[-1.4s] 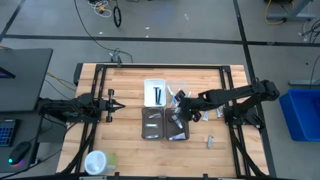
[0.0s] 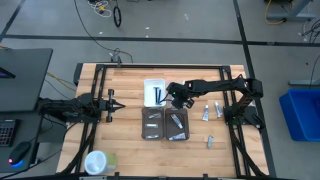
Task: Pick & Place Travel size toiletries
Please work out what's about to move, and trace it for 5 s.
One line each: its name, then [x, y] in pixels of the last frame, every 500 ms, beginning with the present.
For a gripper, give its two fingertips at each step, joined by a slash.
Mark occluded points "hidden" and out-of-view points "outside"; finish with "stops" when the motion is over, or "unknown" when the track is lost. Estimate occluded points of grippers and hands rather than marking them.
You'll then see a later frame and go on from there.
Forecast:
robot's right gripper: [176, 98]/[174, 97] [176, 99]/[174, 96] [178, 100]/[172, 95] [183, 104]/[178, 100] [195, 114]/[190, 110] [203, 127]/[196, 123] [207, 134]/[199, 131] [208, 143]/[201, 140] [210, 146]/[202, 141] [212, 146]/[205, 140] [212, 146]/[206, 142]

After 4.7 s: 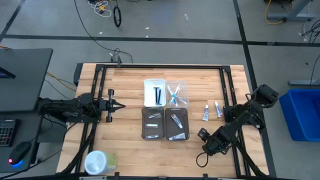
silver nail clipper: hidden hidden hidden hidden hidden hidden hidden [166, 114] [160, 114] [156, 118] [154, 125]
robot's right gripper: [212, 146]/[205, 141] [211, 145]/[206, 142] [209, 145]/[207, 143] [207, 149]/[205, 147] [204, 143]/[202, 141] [188, 131]/[186, 129] [180, 122]/[179, 120] [167, 116]/[166, 114] [158, 115]/[157, 112] [153, 119]/[152, 117] [152, 124]/[151, 122]

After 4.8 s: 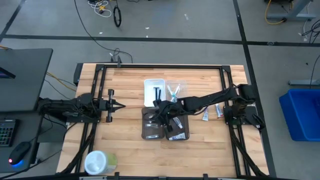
silver nail clipper: [154, 122] [154, 128] [153, 132] stops
robot's right gripper: [153, 122]/[152, 119] [152, 125]/[151, 122] [155, 127]/[151, 120] [159, 127]/[156, 120] [166, 124]/[165, 120] [176, 124]/[176, 123] [190, 123]/[190, 123] [202, 116]/[201, 116] [207, 108]/[207, 107] [211, 109]/[208, 106] [210, 113]/[204, 106]

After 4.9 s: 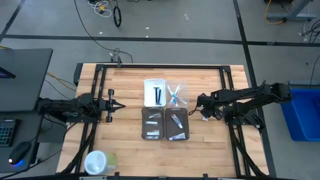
small white toothpaste tube: [206, 114] [206, 114] [205, 114] [204, 115] [203, 116] [199, 118] [189, 117] [183, 114] [178, 122] [174, 127] [172, 130]
robot's right gripper: [210, 112]/[204, 106] [211, 114]/[204, 107] [210, 113]/[205, 109] [209, 112]/[207, 110] [207, 115]/[205, 113] [203, 118]/[201, 116] [190, 118]/[188, 116] [184, 114]/[183, 112] [179, 123]/[178, 121] [176, 128]/[174, 126] [177, 127]/[174, 122]

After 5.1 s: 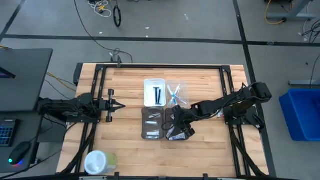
wrapped toothpaste tube: [218, 109] [218, 109] [218, 109] [218, 109] [218, 109] [218, 109] [217, 109] [212, 107] [200, 103] [184, 110] [174, 122]
robot's right gripper: [177, 128]/[174, 122] [180, 124]/[177, 116] [192, 107]/[193, 101] [204, 102]/[211, 98] [212, 104]/[220, 101] [214, 107]/[221, 104] [215, 107]/[218, 106] [209, 105]/[212, 103] [195, 100]/[198, 98] [182, 114]/[184, 111] [176, 129]/[177, 125]

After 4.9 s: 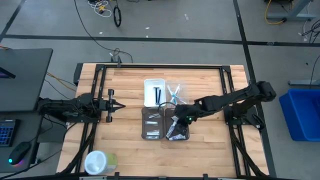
robot's right gripper: [176, 126]/[177, 123] [175, 130]/[178, 123] [169, 131]/[169, 124] [166, 128]/[166, 124] [171, 115]/[171, 115] [184, 114]/[184, 113] [191, 110]/[191, 110] [195, 109]/[195, 109] [198, 108]/[198, 108] [200, 106]/[200, 106] [200, 106]/[200, 106]

